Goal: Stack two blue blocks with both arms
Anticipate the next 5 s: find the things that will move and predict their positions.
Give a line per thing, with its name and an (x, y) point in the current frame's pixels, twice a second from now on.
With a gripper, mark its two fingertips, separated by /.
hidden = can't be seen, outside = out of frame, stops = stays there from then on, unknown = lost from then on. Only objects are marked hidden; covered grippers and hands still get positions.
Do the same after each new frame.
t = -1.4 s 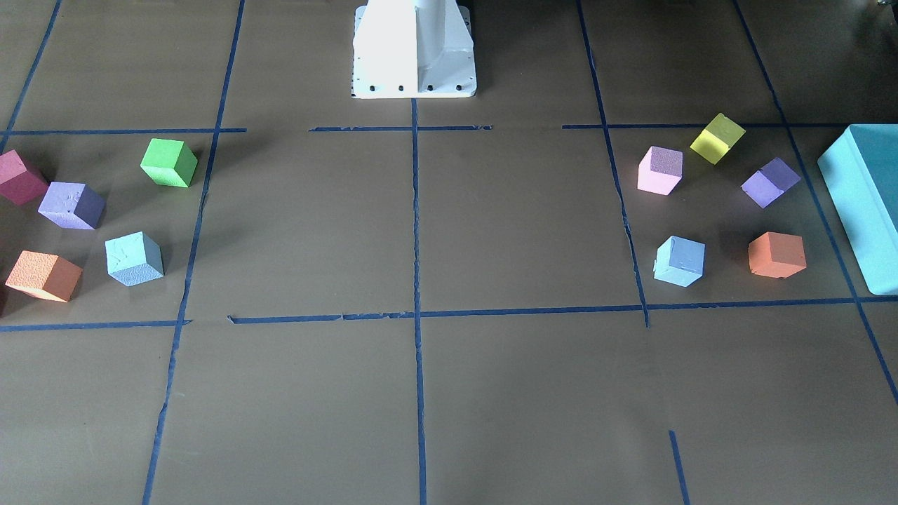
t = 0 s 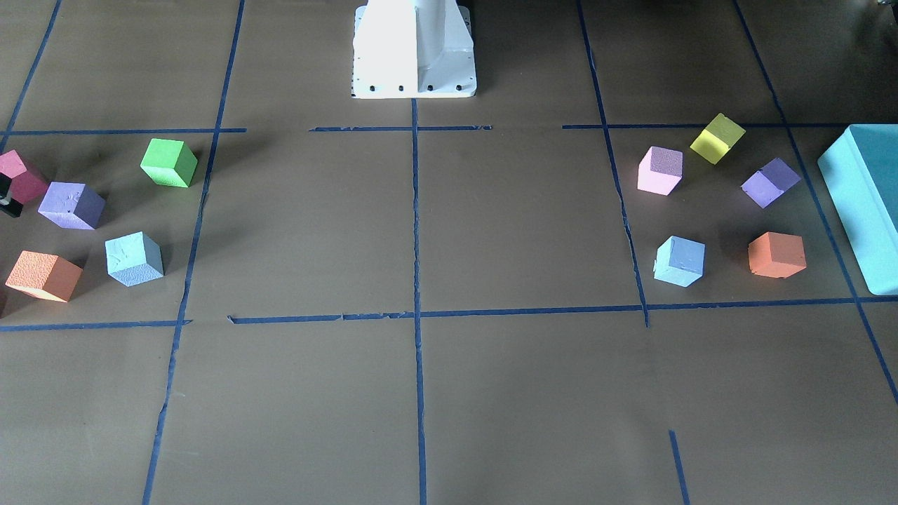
light blue block: (135, 258) (135, 258) (135, 258) (135, 258) (135, 258) (135, 258) (131, 259) (244, 245) (367, 229) (392, 229) (414, 230)
robot's right gripper: (73, 219)/(16, 224) (137, 229)/(81, 237) (158, 238)/(101, 251) (150, 247)/(93, 261) (157, 256)/(102, 270) (158, 254)/(114, 266) (146, 252)/(113, 261) (235, 244)/(201, 252) (381, 227)/(348, 228) (436, 227)/(406, 227) (430, 234)/(400, 232)

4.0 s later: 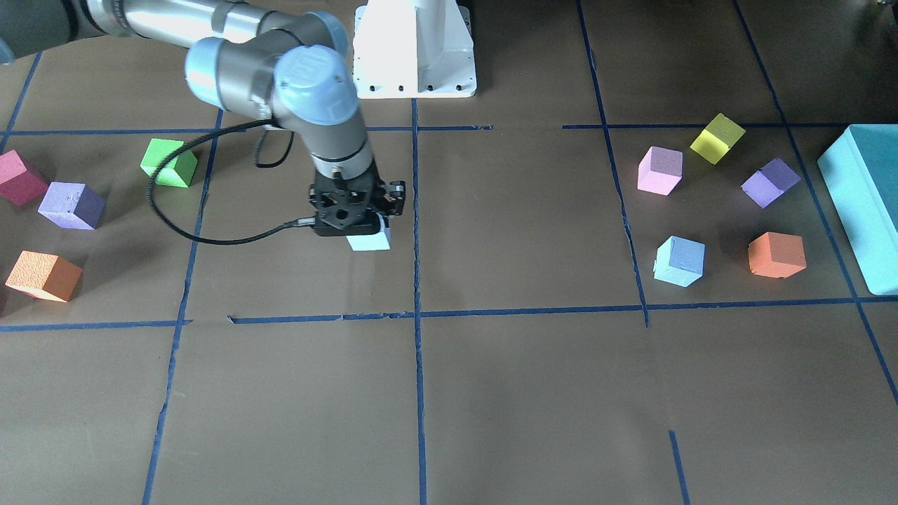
light blue block: (369, 229) (392, 229) (414, 230) stops
robot's left gripper: outside outside outside outside outside (896, 176)/(836, 159) (793, 205)/(737, 187) (735, 239)/(683, 224) (713, 254)/(663, 241) (709, 263)/(660, 251) (708, 266)/(660, 256)
robot's right gripper: (382, 227)/(350, 228) (436, 227)/(406, 227) (430, 234)/(400, 232) (436, 233)/(394, 232) (447, 233)/(396, 233) (407, 224)/(350, 220) (310, 220)/(246, 219) (257, 213)/(189, 214) (251, 212)/(184, 214) stops

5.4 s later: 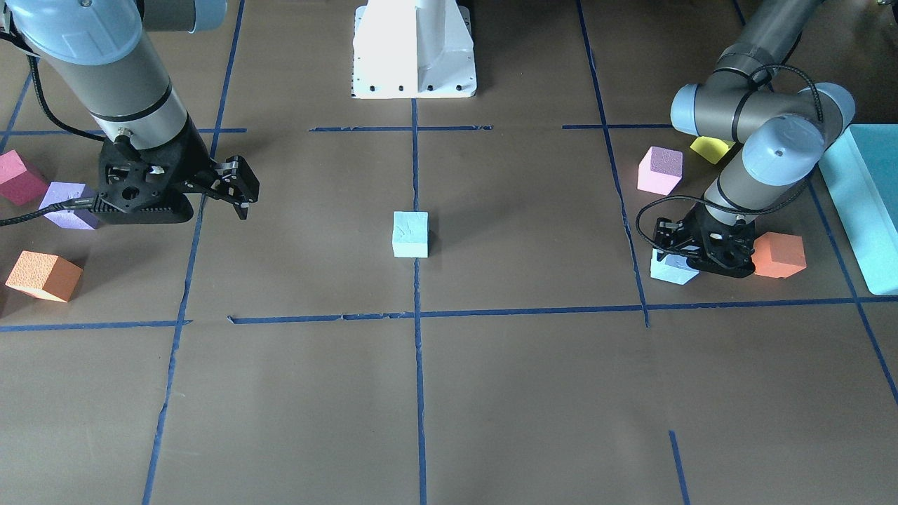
light blue block: (676, 260) (607, 248) (539, 236) (470, 224) (426, 214) (415, 215) stops
robot's left gripper: (694, 265)/(665, 258) (681, 243)/(652, 239) (588, 228)/(558, 228) (465, 211)/(434, 213) (436, 210)/(407, 211) (430, 216)/(401, 217) (426, 219)/(397, 220) (430, 220)/(393, 221) (438, 219)/(384, 220) (468, 199)/(410, 199) (620, 191)/(558, 187)
robot's right gripper: (241, 215)/(172, 216) (207, 220)/(135, 223) (56, 224)/outside outside outside outside outside outside outside outside outside

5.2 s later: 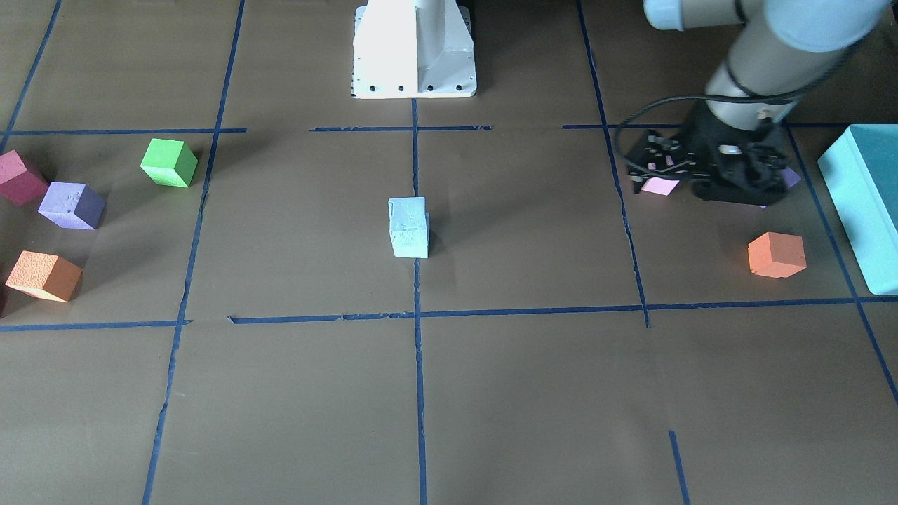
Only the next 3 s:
robot's left gripper: (723, 196)/(659, 189) outside/(863, 198) outside outside outside stops

